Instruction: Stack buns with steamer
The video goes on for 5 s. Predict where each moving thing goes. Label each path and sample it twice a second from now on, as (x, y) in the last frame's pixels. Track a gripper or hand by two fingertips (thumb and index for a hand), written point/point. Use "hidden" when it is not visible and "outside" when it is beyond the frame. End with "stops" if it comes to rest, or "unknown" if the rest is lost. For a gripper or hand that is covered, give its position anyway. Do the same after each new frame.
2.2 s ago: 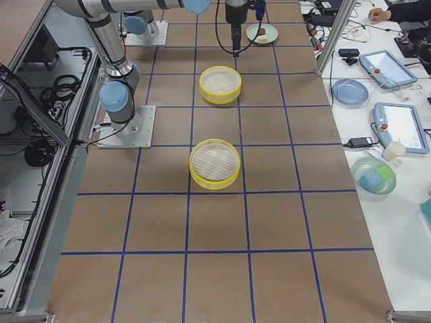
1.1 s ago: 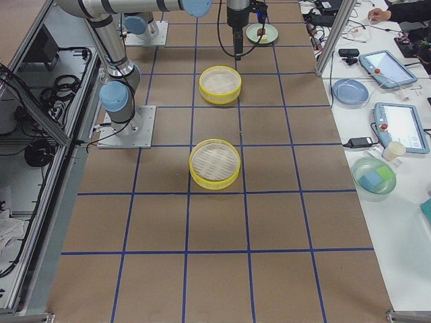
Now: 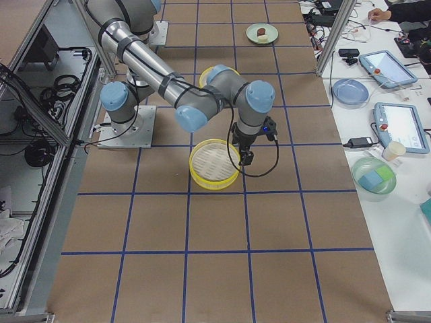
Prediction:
yellow steamer tray: (215, 164) (215, 164) (215, 164) (218, 157) (224, 141) (231, 126) (232, 110) (227, 96) (223, 85) stops
robot's left gripper: outside (257, 2)/(259, 10) (265, 20)/(267, 28) (265, 33)/(268, 41) (265, 34)/(268, 41) (265, 35)/(268, 41) (265, 36)/(267, 41) (265, 38)/(266, 41) (265, 38)/(265, 39) (263, 32)/(263, 33) (256, 34)/(257, 34)
robot's right gripper: (232, 153)/(238, 173) (219, 172)/(224, 190) (216, 181)/(219, 189) (217, 184)/(217, 186) (223, 173)/(224, 175) (240, 145)/(240, 147) (241, 119)/(242, 121) (238, 107)/(238, 108) (228, 100)/(229, 102) stops

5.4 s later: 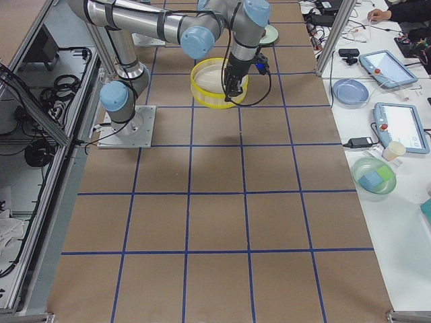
yellow steamer tray: (220, 83) (220, 84) (220, 84) (220, 83) (224, 77) (224, 74) (221, 74) stops
robot's left gripper: (242, 46)/(243, 46) (222, 65)/(223, 66) (217, 65)/(220, 71) (218, 61)/(223, 69) (235, 40)/(241, 48) (251, 19)/(255, 27) (255, 20)/(258, 28) (256, 28)/(259, 36) (257, 30)/(259, 38) (259, 30)/(260, 37) (260, 32)/(261, 37)
robot's right gripper: (226, 99)/(227, 101) (226, 100)/(227, 101) (226, 100)/(227, 101) (227, 100)/(227, 102) (229, 95)/(230, 97) (231, 76)/(231, 77) (227, 81)/(227, 83) (225, 88)/(226, 89) stops

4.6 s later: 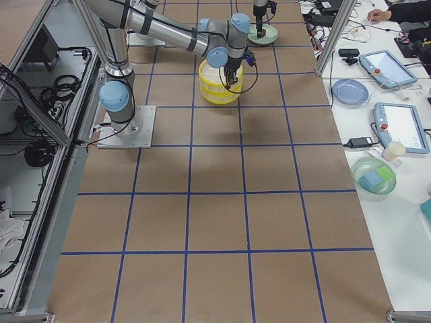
brown bun: (261, 32) (261, 30) (261, 29) (258, 23) (246, 28) (231, 40) (226, 57) (223, 69) stops
robot's left gripper: (259, 30)/(260, 37) (260, 33)/(261, 37) (261, 32)/(261, 33) (257, 24)/(258, 25) (248, 23)/(249, 24) (232, 39)/(233, 40) (224, 59)/(224, 60) (221, 63)/(223, 67) (224, 52)/(226, 60) (236, 21)/(237, 29) outside
robot's right gripper: (227, 87)/(228, 88) (227, 88)/(227, 89) (226, 89)/(227, 90) (226, 83)/(229, 90) (231, 52)/(236, 64) (234, 37)/(237, 50) (239, 37)/(239, 52) (242, 36)/(242, 51) (238, 37)/(238, 51) (235, 36)/(235, 50) (233, 36)/(233, 50)

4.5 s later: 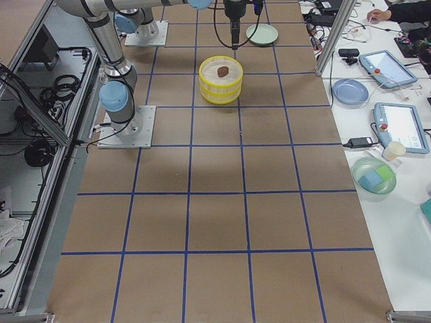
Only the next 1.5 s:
human hand: (371, 19)/(367, 18) (371, 19)/(367, 17) (374, 15)/(369, 13) (379, 7)/(374, 5)
robot's left gripper: (236, 25)/(236, 32) outside outside outside

